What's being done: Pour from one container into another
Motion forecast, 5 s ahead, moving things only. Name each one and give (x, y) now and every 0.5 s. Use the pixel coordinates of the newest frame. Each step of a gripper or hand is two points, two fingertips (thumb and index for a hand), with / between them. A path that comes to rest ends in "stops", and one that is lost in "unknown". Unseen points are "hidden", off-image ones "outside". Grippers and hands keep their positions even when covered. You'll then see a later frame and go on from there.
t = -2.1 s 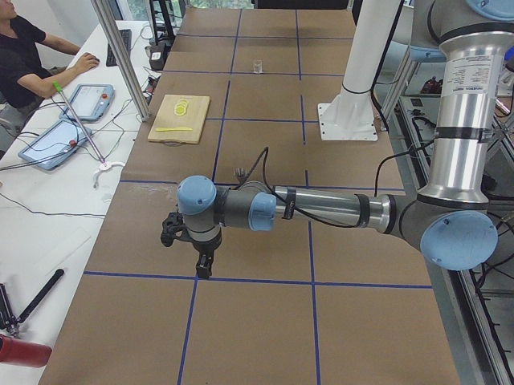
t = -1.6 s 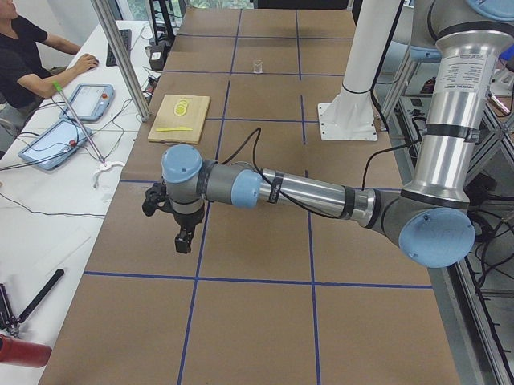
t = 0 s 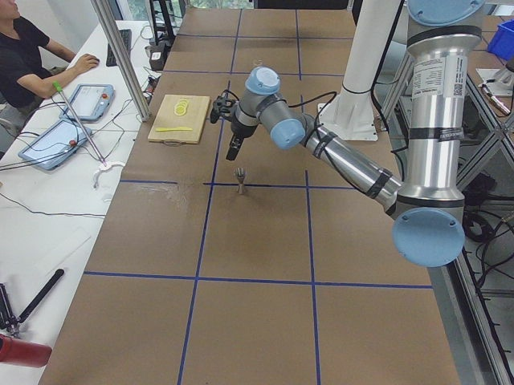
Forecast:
human hand on the left: (81, 59)/(88, 59) (81, 59)/(88, 59) (81, 59)/(88, 58) (83, 56)/(91, 55) (84, 55)/(92, 54) (84, 55)/(91, 54) (84, 55)/(91, 54) (77, 62)/(84, 62) (63, 74)/(69, 76) (50, 87)/(55, 90) (40, 94)/(45, 98)
human hand on the right: (88, 55)/(98, 58) (88, 55)/(98, 58) (88, 55)/(97, 58) (88, 55)/(97, 58) (88, 55)/(97, 58) (88, 55)/(97, 58) (88, 54)/(98, 57) (82, 58)/(92, 61) (71, 65)/(80, 68) (61, 73)/(67, 75) (53, 77)/(59, 79)
robot's left gripper: (228, 159)/(236, 139) (252, 156)/(254, 136) (272, 158)/(271, 141) (277, 169)/(274, 152) (266, 178)/(263, 162) (261, 184)/(258, 168) (253, 189)/(249, 174) (244, 191)/(241, 176) (242, 189)/(239, 176) (239, 189)/(236, 178) (237, 189)/(234, 180)
robot's right gripper: (251, 4)/outside (250, 4)/outside (248, 3)/outside (251, 7)/(253, 1) (252, 12)/(254, 5) (254, 17)/(256, 11) (255, 20)/(257, 15) (255, 23)/(256, 17) stops

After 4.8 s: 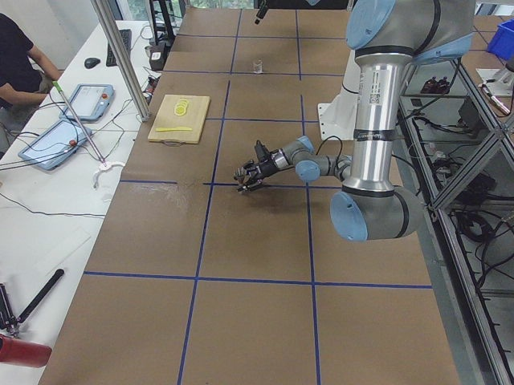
steel jigger: (241, 181) (241, 180) (239, 166) (234, 142) (234, 131) (236, 128) stops
human hand on the left: (42, 95)/(47, 98) (38, 94)/(43, 99) outside outside outside (25, 106)/(27, 113) (34, 100)/(37, 104) (44, 93)/(49, 95) stops
human hand on the right: (55, 78)/(60, 79) (51, 76)/(57, 79) (49, 72)/(54, 76) (48, 66)/(52, 69) (55, 63)/(59, 65) (66, 62)/(71, 62) (67, 60)/(73, 61) stops
robot's left gripper: (238, 190)/(235, 180) (236, 190)/(234, 184) (232, 174)/(231, 170) (226, 147)/(226, 144) (229, 135)/(230, 131) (229, 133)/(231, 129) stops
robot's right gripper: (256, 25)/(257, 19) (256, 25)/(257, 19) (256, 25)/(257, 19) (255, 26)/(256, 19) (257, 31)/(258, 23) (263, 46)/(263, 38) (263, 54)/(264, 46) (260, 66)/(260, 57) (259, 72)/(259, 63) stops

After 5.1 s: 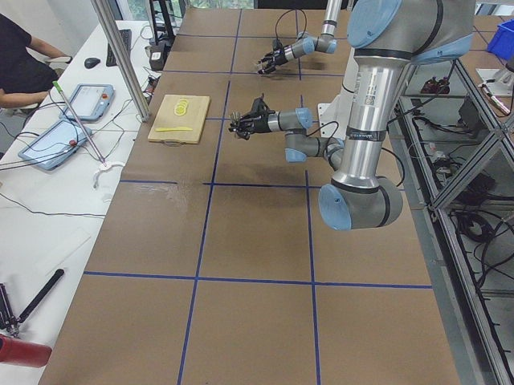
steel jigger: (236, 125) (236, 126) (236, 126) (236, 125) (236, 124) (241, 119) (250, 109) (259, 99) (262, 93) (255, 93) (249, 93)
small clear glass cup: (258, 67) (258, 67) (258, 67) (258, 67) (257, 66) (255, 64) (253, 60) (251, 57) stops
robot's left gripper: (230, 130)/(231, 126) (230, 131)/(231, 127) (230, 131)/(231, 127) (230, 130)/(231, 126) (230, 129)/(231, 125) (230, 127)/(231, 124) (241, 119)/(243, 115) (255, 104)/(257, 101) (259, 97)/(261, 95) (252, 97)/(254, 96) (244, 97)/(246, 95)
robot's right gripper: (258, 73)/(258, 64) (256, 73)/(257, 64) (254, 72)/(255, 64) (254, 73)/(254, 65) (252, 73)/(252, 67) (250, 69)/(250, 64) (247, 64)/(246, 58) (246, 63)/(244, 57) stops

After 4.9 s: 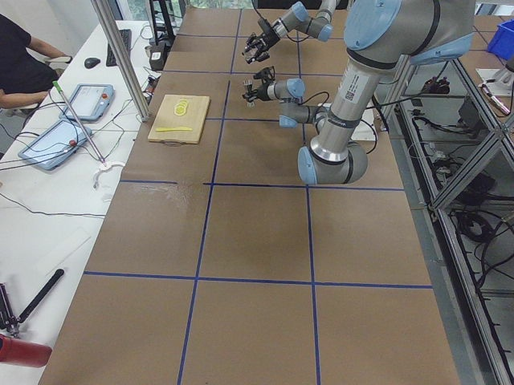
robot's right gripper: (246, 63)/(242, 56) (246, 68)/(242, 61) (246, 71)/(241, 63) (243, 72)/(238, 63) (240, 69)/(235, 60) (239, 69)/(233, 60) (238, 68)/(233, 59) (239, 68)/(233, 59) (238, 67)/(233, 58) stops

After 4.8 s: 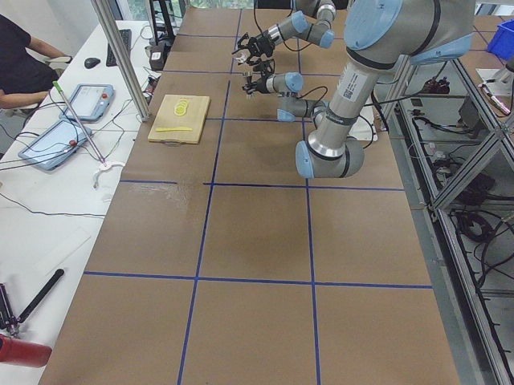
steel jigger: (248, 85) (248, 84) (248, 84) (248, 84) (248, 84) (247, 83) (244, 83) (239, 85) (232, 92) (223, 105) (221, 121)
robot's left gripper: (244, 89)/(246, 87) (244, 88)/(246, 86) (244, 89)/(246, 87) (244, 88)/(246, 87) (244, 87)/(246, 85) (243, 86)/(246, 84) (239, 84)/(242, 83) (234, 85)/(237, 83) (228, 91)/(231, 89) (217, 106)/(219, 103) (213, 128)/(215, 125)
robot's right gripper: (236, 65)/(231, 55) (236, 64)/(230, 54) (235, 62)/(229, 53) (234, 62)/(229, 52) (234, 62)/(229, 52) (234, 60)/(229, 50) (235, 58)/(231, 48) (235, 55)/(232, 46) (236, 54)/(235, 47) (240, 57)/(240, 51) (239, 55)/(241, 49)

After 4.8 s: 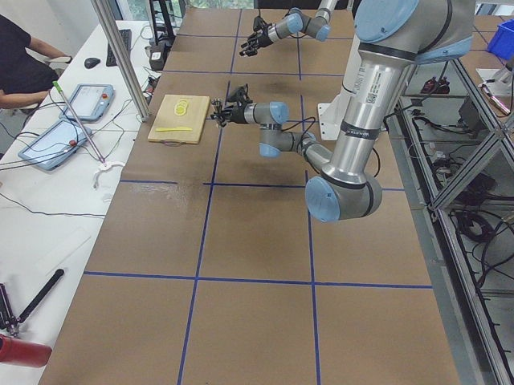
steel jigger: (218, 113) (225, 132) (233, 151) (240, 170) (242, 177) (244, 182) stops
robot's left gripper: (212, 117)/(215, 114) (217, 151)/(218, 147) (225, 171)/(226, 167) (234, 177)/(234, 173) (236, 185)/(236, 182) (237, 187)/(237, 183) (238, 186)/(238, 182) (239, 186)/(239, 181) (239, 186)/(239, 180) (240, 189)/(240, 178) (245, 191)/(246, 175)

